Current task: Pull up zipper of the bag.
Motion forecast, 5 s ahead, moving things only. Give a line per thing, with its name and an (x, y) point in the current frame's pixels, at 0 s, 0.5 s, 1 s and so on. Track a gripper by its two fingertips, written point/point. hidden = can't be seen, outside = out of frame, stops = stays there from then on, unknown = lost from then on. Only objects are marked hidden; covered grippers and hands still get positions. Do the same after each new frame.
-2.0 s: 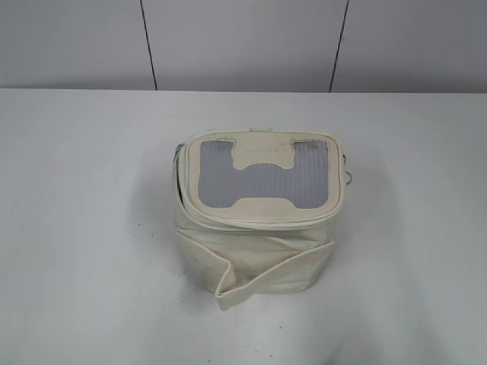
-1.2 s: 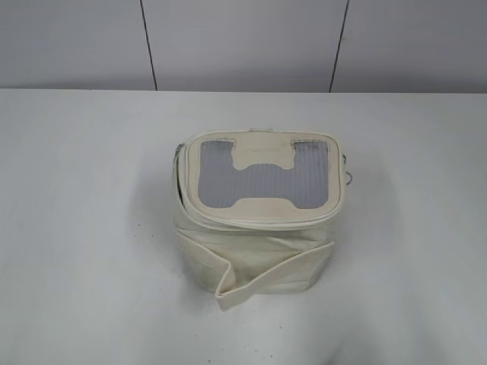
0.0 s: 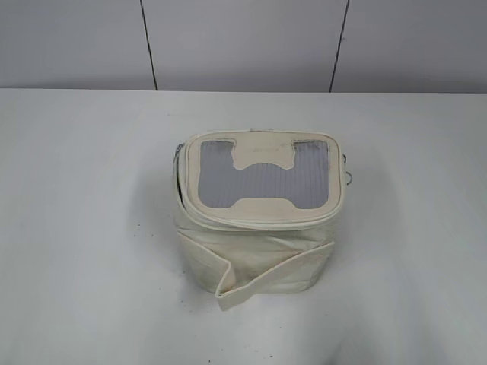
metal ring zipper pull: (177, 157) (177, 157) (177, 157) (177, 157) (177, 157) (176, 157) (173, 159) (164, 158) stops
robot's left gripper: outside outside outside (34, 137)/(58, 134) (94, 159)/(113, 161) (108, 140)/(127, 144) (108, 140)/(127, 145) (104, 144)/(124, 150) (104, 146)/(130, 157) (138, 151)/(160, 174) (147, 151)/(170, 171)
robot's right gripper: outside outside outside (350, 61)/(370, 41) (234, 84)/(245, 69) (206, 130)/(216, 115) (208, 153)/(217, 140) (211, 153)/(214, 150) stops

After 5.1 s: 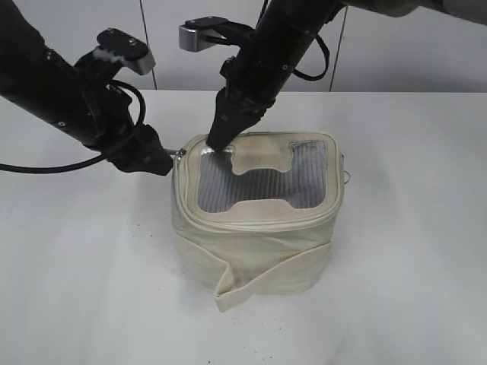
metal ring zipper pull: (168, 157) (172, 156) (165, 170) (205, 200) (245, 230) (274, 242) (261, 253) stops
robot's left gripper: (148, 149)/(170, 168) (173, 166)/(173, 166) (156, 192)/(156, 192) (148, 224)/(148, 224) (205, 272)/(205, 272) (278, 256)/(278, 256) (258, 231)/(277, 248) (218, 119)/(239, 138) (242, 103)/(262, 123) (279, 112)/(297, 133) (289, 140)/(304, 155)
robot's right gripper: (212, 152)/(213, 150) (212, 152)/(213, 150) (212, 152)/(213, 150) (213, 152)/(214, 151) (213, 152)/(215, 151) (213, 153)/(215, 152) (208, 156)/(223, 147) (258, 115)/(279, 101) (351, 99)/(376, 90) (390, 147)/(416, 141) (384, 146)/(409, 141)

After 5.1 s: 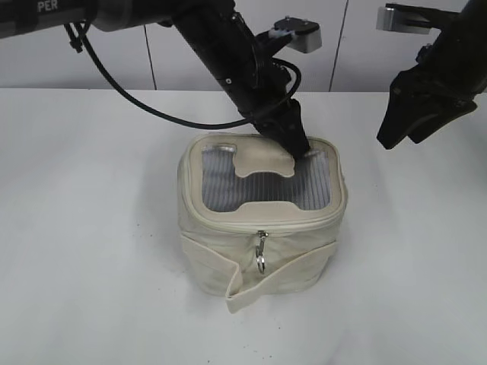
cream fabric bag: (262, 216) (261, 216) (261, 216) (260, 216) (259, 216) (257, 217) (255, 217) (254, 217) (255, 217) (256, 217) (251, 217)
metal ring zipper pull: (261, 252) (261, 249) (261, 251) (261, 253) (258, 256) (254, 258) (255, 257) (256, 256) (256, 257) (255, 258) (235, 253)
metal ring zipper pull: hidden hidden hidden hidden hidden hidden hidden hidden hidden (356, 224) (320, 241)
robot's left gripper: (294, 148)/(302, 155) (296, 151)/(298, 152) (298, 151)/(300, 153) (298, 152)/(300, 154) (295, 149)/(297, 151) (293, 148)/(295, 150) (291, 148)/(293, 149) (290, 147)/(291, 149) (290, 148)/(292, 149) (290, 147)/(292, 148) (293, 150)/(295, 152)
robot's right gripper: (384, 146)/(409, 141) (377, 183)/(392, 177) (360, 178)/(374, 174) (357, 161)/(371, 158) (360, 188)/(372, 184) (343, 198)/(363, 184) (318, 189)/(334, 178) (316, 186)/(316, 186) (350, 202)/(350, 202) (363, 240)/(363, 240) (334, 289)/(334, 289)

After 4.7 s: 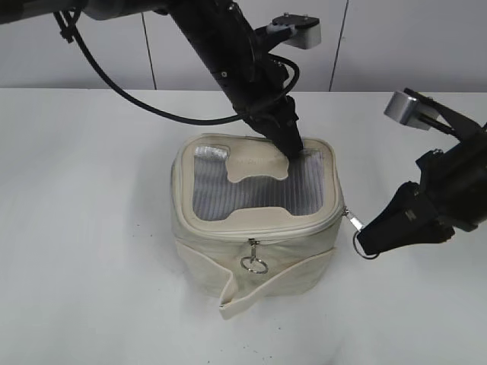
cream fabric bag: (256, 217) (247, 217) (244, 218) (254, 218) (253, 217) (248, 217) (248, 218) (247, 223) stops
metal ring zipper pull: (254, 259) (224, 250) (218, 249) (262, 245) (250, 246) (240, 246) (249, 250) (246, 258) (243, 264) (236, 267) (244, 266)
metal ring zipper pull: (361, 236) (297, 244) (270, 248) (325, 242) (307, 246) (296, 248) (313, 244) hidden hidden (243, 267) (254, 266)
robot's left gripper: (291, 148)/(293, 150) (292, 151)/(294, 153) (287, 153)/(288, 155) (287, 143)/(289, 144) (288, 145)/(290, 146) (287, 147)/(289, 148) (285, 146)/(287, 146) (278, 143)/(280, 144) (280, 147)/(282, 148) (280, 150)/(282, 151) (275, 146)/(283, 149)
robot's right gripper: (366, 250)/(366, 249) (302, 289)/(302, 288) (269, 278)/(270, 278) (327, 255)/(327, 254) (306, 262)/(306, 262) (274, 263)/(275, 263) (311, 261)/(311, 261) (329, 258)/(329, 258) (268, 285)/(268, 284) (239, 271)/(240, 271) (258, 278)/(305, 242)

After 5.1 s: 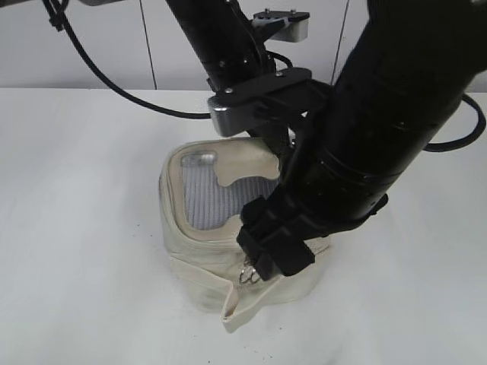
metal ring zipper pull: (256, 266) (267, 267) stops
robot's left gripper: (272, 143)/(284, 149) (244, 93)/(261, 103) outside outside outside stops
robot's right gripper: (261, 274)/(311, 236) (351, 169)/(403, 157) (456, 139)/outside outside outside outside stops

